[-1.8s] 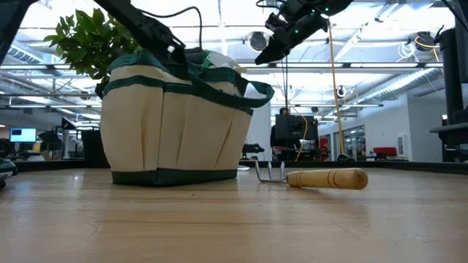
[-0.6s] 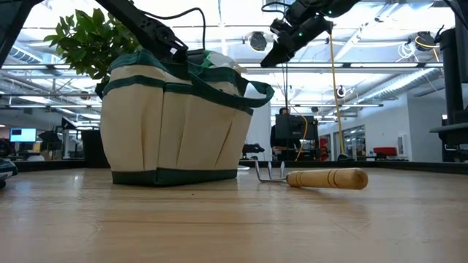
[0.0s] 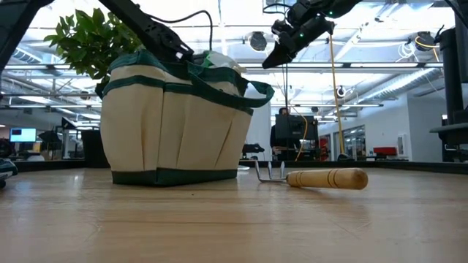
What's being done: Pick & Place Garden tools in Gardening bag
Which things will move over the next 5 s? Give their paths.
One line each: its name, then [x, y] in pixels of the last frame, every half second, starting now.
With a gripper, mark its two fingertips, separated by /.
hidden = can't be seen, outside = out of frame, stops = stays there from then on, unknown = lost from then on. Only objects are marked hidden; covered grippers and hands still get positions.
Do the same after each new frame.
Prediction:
wooden-handled garden trowel: hidden hidden hidden hidden [227, 13] [212, 10] [187, 5] [182, 15] [188, 18] stops
robot's left gripper: [196, 153]/[210, 146] [182, 177]/[191, 177] [185, 170]/[187, 170] [200, 98]/[203, 96] [217, 37]/[219, 33] [224, 5]/outside [178, 9]/[181, 3] [173, 20]/[176, 14] [181, 20]/[185, 13] stops
robot's right gripper: [264, 64]/[265, 66] [265, 66]/[266, 68] [264, 65]/[265, 68] [264, 65]/[265, 68] [263, 64]/[264, 67] [244, 41]/[245, 48] [229, 20]/[229, 22] outside [200, 27]/[196, 18] [194, 27]/[191, 18] [194, 25]/[192, 19]

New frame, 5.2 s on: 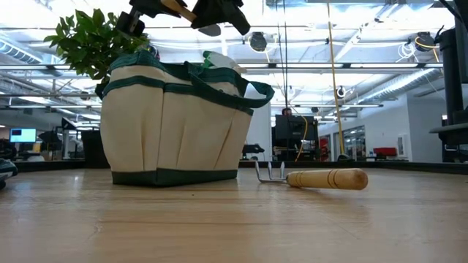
wooden-handled garden trowel: [189, 15] [192, 18] hidden hidden hidden hidden hidden [159, 4] [165, 16] [169, 33] [156, 52]
robot's left gripper: [181, 17]/[185, 10] [182, 22]/[188, 9] [177, 31]/[185, 5] [143, 38]/[155, 22] [145, 16]/outside [132, 18]/outside [116, 26]/outside [109, 45]/[89, 8] [104, 54]/[83, 23] [106, 59]/[84, 30] [109, 59]/[89, 28]
robot's right gripper: [194, 25]/[192, 20] [196, 27]/[195, 24] [207, 41]/[205, 37] [208, 5]/[208, 4] outside outside outside outside outside/[159, 4] [160, 26]/[165, 32] [158, 44]/[164, 50]

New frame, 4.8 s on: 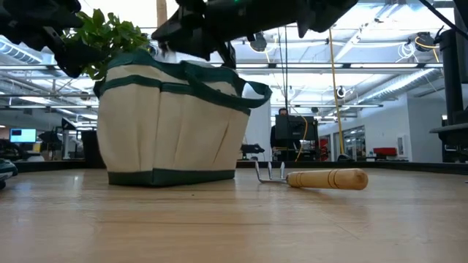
wooden-handled garden trowel: [165, 47] [142, 60] [119, 72] [110, 77] stops
robot's left gripper: [107, 59]/[85, 29] [109, 58]/[90, 27] [109, 58]/[89, 27] [109, 58]/[89, 27] [108, 67]/[91, 40] [108, 68]/[91, 40] [108, 68]/[92, 40] [108, 68]/[92, 40] [107, 69]/[92, 39] [108, 68]/[93, 37] [109, 63]/[94, 32]
robot's right gripper: [158, 39]/[163, 45] [157, 44]/[163, 50] [154, 25]/[165, 37] outside outside [320, 20]/[310, 28] [315, 43]/[302, 43] [315, 31]/[287, 27] [321, 86]/[284, 74] [341, 113]/[301, 100] [346, 149]/[306, 133]

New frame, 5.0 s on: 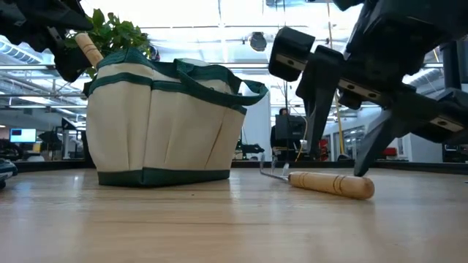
wooden-handled hand rake: [318, 181] [312, 178] [312, 178] [312, 178] [318, 180] [323, 182] [318, 168] [313, 156] hidden hidden hidden
robot's right gripper: [346, 149]/[306, 133] [347, 148]/[310, 134] [346, 148]/[308, 134] [351, 149]/[313, 135] [343, 170]/[304, 156] [326, 169]/[309, 164] [308, 168]/[299, 165] [304, 136]/[297, 134] [276, 49]/[274, 55] outside outside

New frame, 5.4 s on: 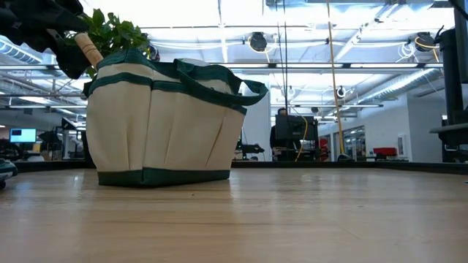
wooden-handled hand rake: hidden hidden [151, 35] [156, 48] [143, 63] [110, 76] stops
robot's left gripper: [109, 61]/[90, 32] [99, 40]/[63, 10] [93, 45]/[55, 17] [94, 49]/[56, 21] [93, 49]/[55, 19] [93, 49]/[53, 19] [92, 49]/[53, 18] [89, 51]/[48, 21] [85, 64]/[44, 37] [78, 63]/[34, 36] [78, 63]/[34, 36]
robot's right gripper: outside outside [149, 1]/[152, 6] [151, 18]/[154, 22] [140, 31]/[143, 35] [133, 13]/[143, 27] outside outside [324, 14]/[324, 27] outside outside

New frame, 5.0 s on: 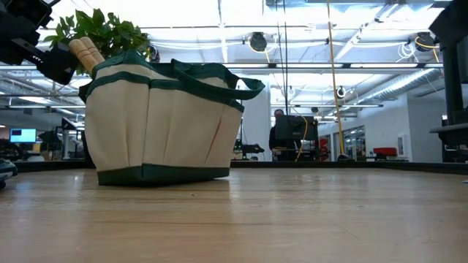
narrow wooden-handled trowel: hidden hidden hidden hidden hidden hidden [367, 112] hidden [159, 7] [155, 25] [151, 42]
robot's left gripper: [78, 63]/[34, 36] [77, 63]/[34, 35] [76, 65]/[35, 34] [77, 65]/[36, 34] [76, 66]/[36, 33] [76, 66]/[36, 33] [69, 63]/[22, 29] [65, 69]/[17, 36] [67, 65]/[18, 32] [70, 59]/[20, 26] [73, 57]/[25, 26]
robot's right gripper: outside outside outside outside outside outside [325, 85]/[320, 89] outside outside [155, 22]/[159, 27] [143, 19]/[147, 25]

